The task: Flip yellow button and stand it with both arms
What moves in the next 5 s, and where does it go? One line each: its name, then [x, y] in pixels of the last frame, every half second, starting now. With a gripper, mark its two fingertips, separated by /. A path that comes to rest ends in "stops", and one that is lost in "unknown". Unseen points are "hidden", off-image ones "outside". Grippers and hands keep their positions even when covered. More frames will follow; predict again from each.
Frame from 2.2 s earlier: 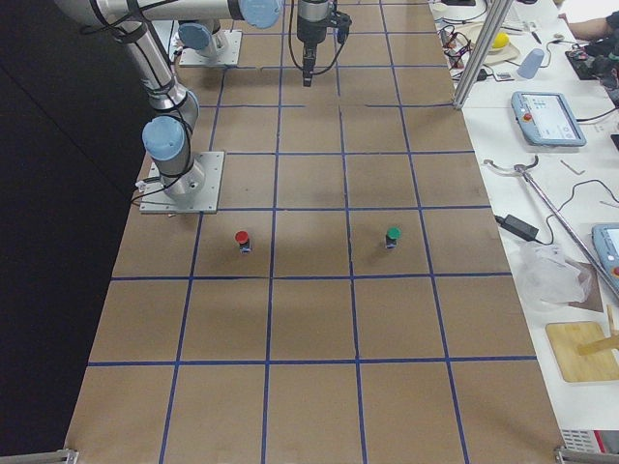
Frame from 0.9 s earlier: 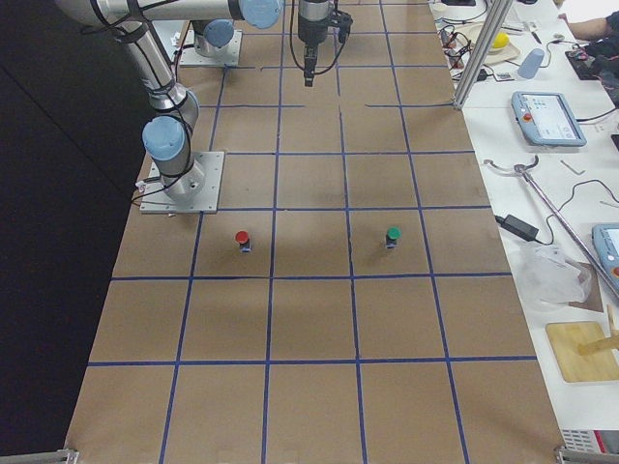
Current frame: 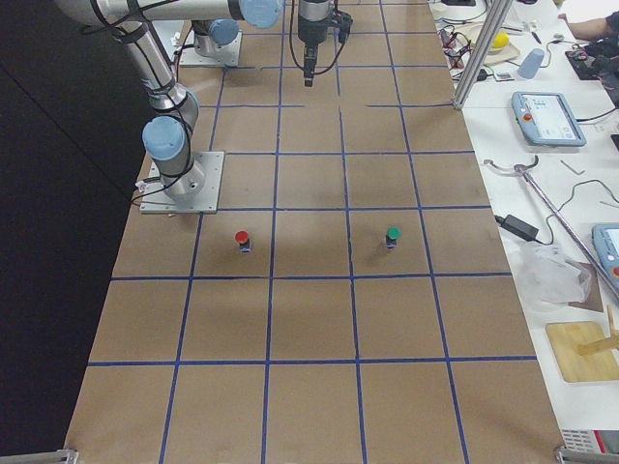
robot's left gripper: [318, 4]/[321, 13] [319, 8]/[321, 16] [316, 13]/[317, 17] [320, 29]/[322, 28] [321, 39]/[324, 33] [322, 44]/[324, 34] [321, 38]/[322, 24] [321, 32]/[320, 18] [325, 31]/[324, 17] [327, 28]/[326, 13] [327, 27]/[327, 12]
robot's right gripper: [311, 66]/[308, 85] [311, 66]/[308, 86] [311, 67]/[308, 86] [313, 71]/[310, 90] [325, 70]/[314, 91] [339, 50]/[321, 73] [347, 36]/[324, 58] [350, 24]/[325, 43] [347, 20]/[321, 38] [346, 20]/[319, 38] [341, 15]/[313, 32]

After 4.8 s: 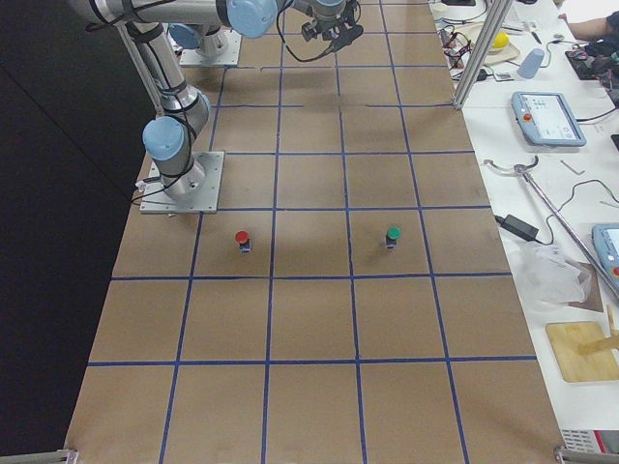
yellow push button: hidden hidden hidden hidden hidden [325, 40] [325, 81] [324, 122] [321, 161] [319, 194] [320, 208]
robot's left gripper: [327, 27]/[327, 12] [327, 27]/[327, 12] [327, 27]/[326, 12] [326, 28]/[326, 10] [329, 34]/[331, 3] [346, 24]/[347, 2] [341, 3]/outside outside/[335, 1] outside outside outside
robot's right gripper: [343, 17]/[316, 35] [338, 14]/[312, 31] [331, 19]/[319, 27] [331, 20]/[319, 27] [332, 20]/[320, 28] [334, 35]/[322, 43] [331, 79]/[321, 89] [329, 116]/[321, 126] [328, 156]/[323, 167] [324, 192]/[327, 204] [320, 203]/[329, 212]

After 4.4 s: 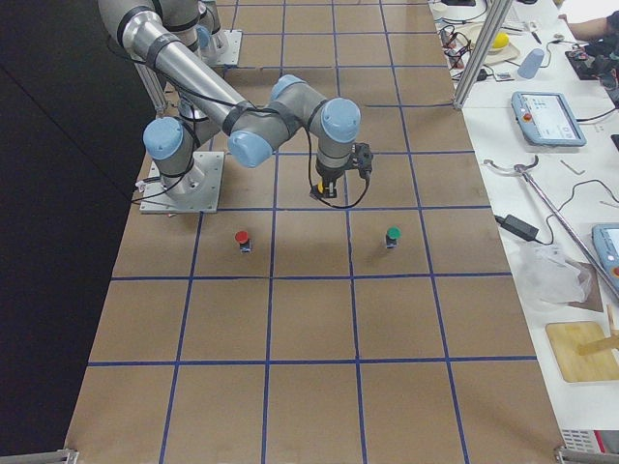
yellow push button: [318, 189] [319, 204] [320, 218] [321, 231] [319, 233] stops
robot's right gripper: [325, 184]/[326, 196] [321, 201]/[329, 211] [321, 210]/[333, 217] [319, 222]/[331, 227] [319, 225]/[332, 226] [315, 232]/[328, 232] [310, 230]/[329, 231] [305, 224]/[333, 232] [307, 191]/[331, 209] [314, 140]/[333, 160] [325, 99]/[337, 121]

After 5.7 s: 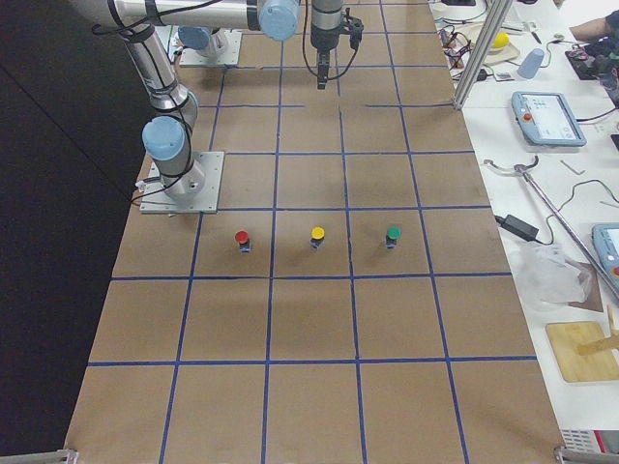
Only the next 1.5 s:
robot's right gripper: [321, 67]/[320, 88] [311, 69]/[307, 88] stops

